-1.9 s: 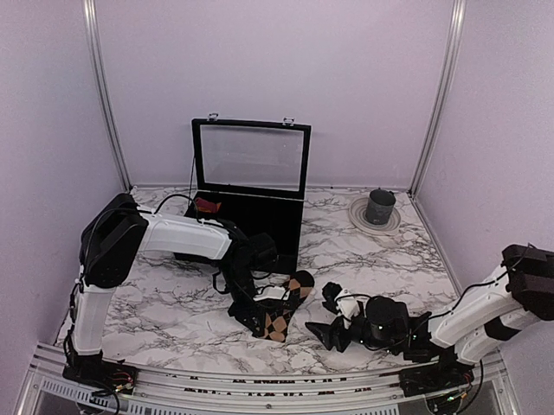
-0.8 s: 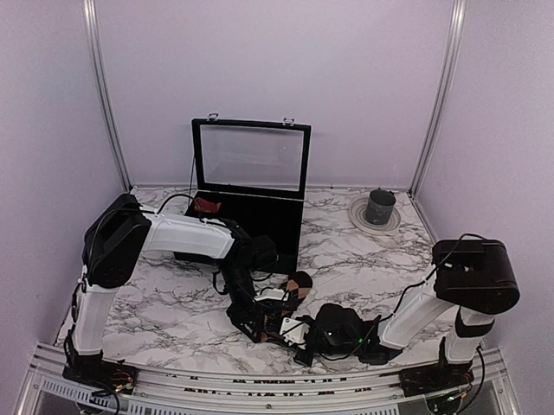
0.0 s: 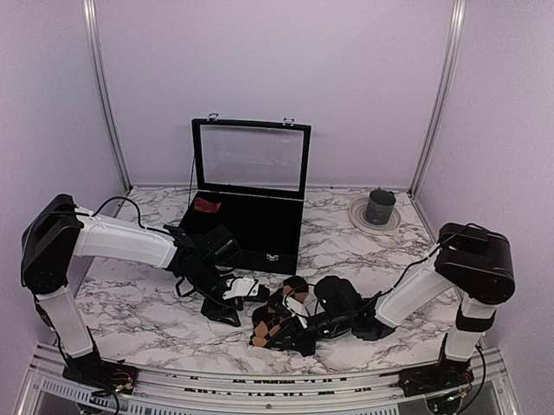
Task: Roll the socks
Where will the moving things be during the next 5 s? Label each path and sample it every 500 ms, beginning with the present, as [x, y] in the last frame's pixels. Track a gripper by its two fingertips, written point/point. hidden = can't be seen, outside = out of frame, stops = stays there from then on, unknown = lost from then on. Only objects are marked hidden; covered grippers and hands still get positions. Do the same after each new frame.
brown argyle sock: [277, 313] [281, 303] [282, 302] [283, 302] [285, 303] [286, 304] [282, 315] stops
robot's left gripper: [243, 312]/[239, 327] [259, 329]/[251, 346] [259, 324]/[251, 342] [265, 320]/[260, 332] [266, 320]/[264, 324] [269, 326]/[268, 328] [265, 336]/[264, 338] [265, 335]/[265, 336] [264, 337]/[264, 338] [261, 338]/[260, 343] [248, 305]/[242, 328]
robot's right gripper: [270, 341]/[270, 341] [269, 323]/[269, 323] [271, 323]/[271, 323] [273, 324]/[273, 324] [274, 324]/[274, 324] [301, 323]/[306, 322] [336, 276]/[360, 271] [308, 339]/[321, 316] [269, 344]/[272, 330] [268, 339]/[269, 337] [270, 338]/[271, 337]

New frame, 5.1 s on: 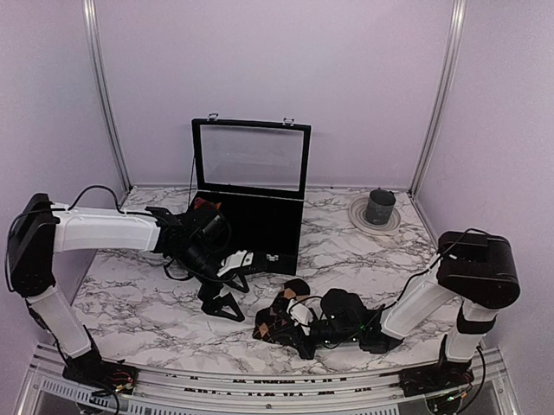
robot's left gripper: [247, 291]/[242, 319] [233, 259]/[232, 298] [257, 281]/[249, 320] [271, 310]/[262, 337] [270, 328]/[263, 346] [271, 325]/[265, 343] [269, 323]/[266, 332] [268, 328]/[267, 331] [268, 339]/[267, 341] [269, 342]/[269, 343] [270, 346]/[270, 347]
robot's right gripper: [272, 336]/[273, 336] [275, 333]/[275, 333] [276, 326]/[276, 326] [277, 326]/[277, 326] [277, 326]/[277, 326] [278, 326]/[278, 326] [278, 325]/[278, 325] [301, 323]/[306, 321] [326, 290]/[349, 278] [319, 330]/[333, 308] [279, 355]/[284, 335]

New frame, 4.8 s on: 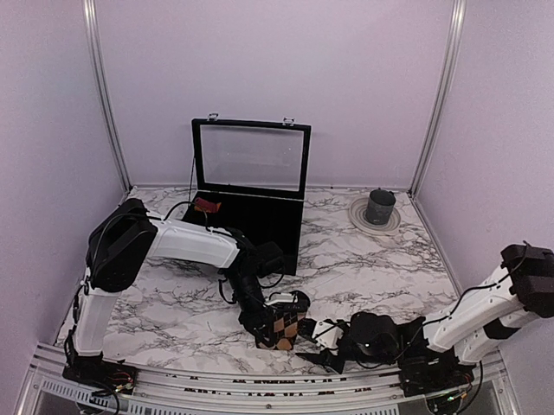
robot's left gripper: [270, 346]/[270, 347] [270, 346]/[270, 347] [265, 341]/[264, 348] [274, 312]/[274, 321] [288, 317]/[288, 324] [281, 312]/[281, 319] [267, 293]/[268, 303] [262, 327]/[256, 340] [272, 326]/[264, 343] [275, 328]/[266, 343] [277, 330]/[270, 341]
robot's right gripper: [297, 354]/[305, 332] [276, 353]/[278, 343] [274, 345]/[275, 344] [275, 346]/[275, 346] [276, 346]/[276, 345] [280, 343]/[280, 343] [281, 339]/[281, 339] [283, 339]/[283, 339] stops

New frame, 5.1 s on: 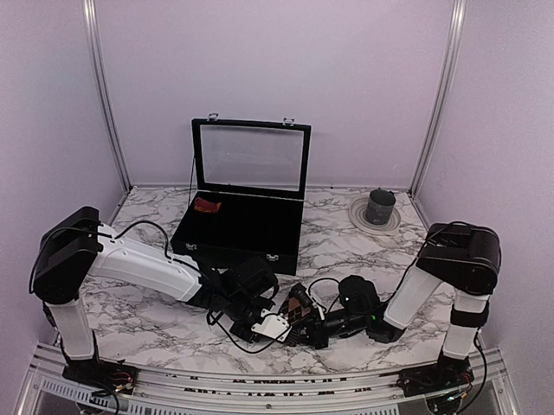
brown argyle sock: [288, 322] [282, 322] [276, 327] [276, 325] [277, 325] [282, 322] [286, 320] [289, 319] [288, 320] [277, 323] [268, 325]
robot's left gripper: [276, 333]/[273, 337] [268, 342]/[267, 345] [266, 344]/[266, 346] [266, 344]/[266, 345] [265, 332]/[262, 347] [246, 269]/[252, 302] [267, 303]/[255, 339] [278, 325]/[268, 345] [278, 333]/[277, 334] [265, 338]/[264, 339] [261, 337]/[261, 338]
robot's right gripper: [286, 337]/[286, 337] [303, 323]/[306, 319] [303, 330]/[306, 322] [279, 345]/[281, 335] [277, 342]/[278, 340] [285, 338]/[285, 336] [288, 336]/[288, 335] [288, 334]/[288, 334] [287, 334]/[288, 331] [301, 327]/[307, 319] [314, 302]/[342, 286]

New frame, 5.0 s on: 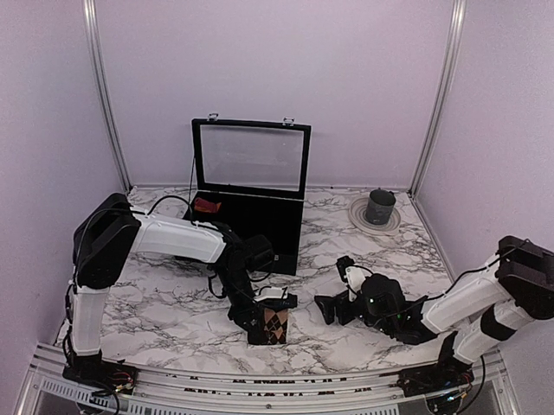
brown argyle sock: [268, 325] [269, 324] [269, 324] [272, 320] [276, 316] [279, 316] [280, 315] [275, 320] [270, 325] stops
robot's left gripper: [261, 337]/[261, 338] [261, 336]/[261, 337] [261, 336]/[261, 336] [253, 323]/[253, 339] [265, 306]/[258, 335] [270, 315]/[264, 332] [273, 316]/[267, 331] [271, 325]/[269, 330] [258, 338]/[257, 341] stops
robot's right gripper: [314, 299]/[343, 284] [288, 347]/[301, 317] [268, 340]/[271, 329] [272, 330]/[273, 330] [277, 326]/[278, 325] [279, 325]/[279, 324] [280, 324]/[280, 324] [303, 325]/[305, 322] [314, 294]/[336, 278] [289, 350]/[299, 321] [264, 339]/[265, 333]

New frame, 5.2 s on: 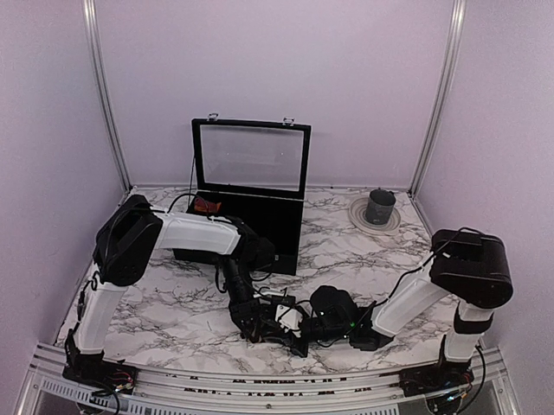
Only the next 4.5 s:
brown argyle sock: [266, 325] [266, 322] [266, 321] [267, 321] [268, 322] [269, 323] [270, 326] [269, 334] [264, 343] [260, 345]
robot's left gripper: [254, 335]/[255, 341] [240, 296]/[240, 327] [240, 265]/[244, 293] [257, 314]/[246, 340] [263, 324]/[254, 342] [265, 320]/[260, 333] [266, 326]/[264, 331] [259, 340]/[257, 344] [259, 347]/[258, 350] [253, 354]/[253, 355]
robot's right gripper: [264, 337]/[265, 333] [267, 333]/[267, 331] [271, 334]/[271, 332] [271, 331]/[272, 330] [271, 331]/[272, 330] [272, 330]/[272, 329] [286, 329]/[289, 323] [316, 312]/[338, 295] [312, 339]/[321, 321] [269, 360]/[271, 345]

